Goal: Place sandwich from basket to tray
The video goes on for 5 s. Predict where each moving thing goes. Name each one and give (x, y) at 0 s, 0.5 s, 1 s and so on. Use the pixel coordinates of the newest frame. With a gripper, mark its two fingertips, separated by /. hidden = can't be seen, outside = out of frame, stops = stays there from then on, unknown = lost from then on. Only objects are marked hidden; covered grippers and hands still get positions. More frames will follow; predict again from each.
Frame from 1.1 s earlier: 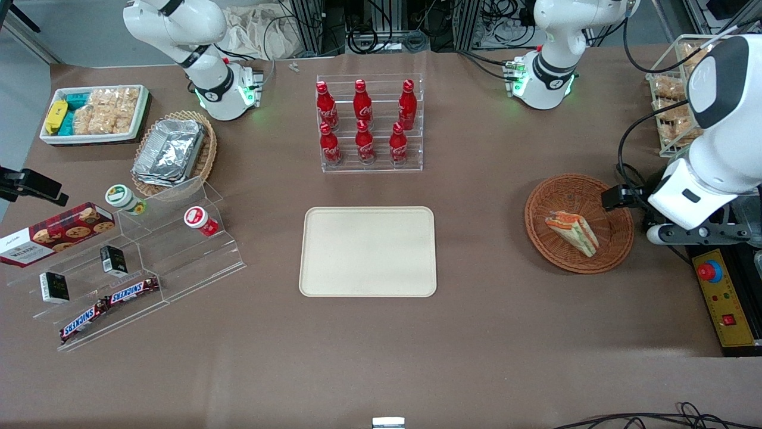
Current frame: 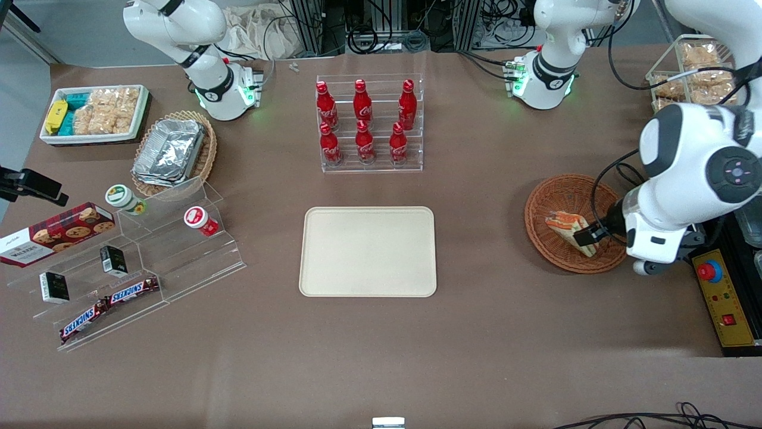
wrapped triangular sandwich: (573, 231) (573, 231) (573, 231) (573, 231) (575, 233) (576, 240) (524, 245) (434, 250) (413, 257) stops
gripper: (582, 244)/(614, 224) (571, 253)/(591, 227) (578, 249)/(596, 222) (577, 246)/(594, 219) (580, 242)/(589, 227) (596, 248)/(600, 240) (541, 254)/(546, 249) (426, 254)/(432, 253) (410, 257)/(416, 256) (402, 264)/(429, 260) (470, 263)/(510, 250)

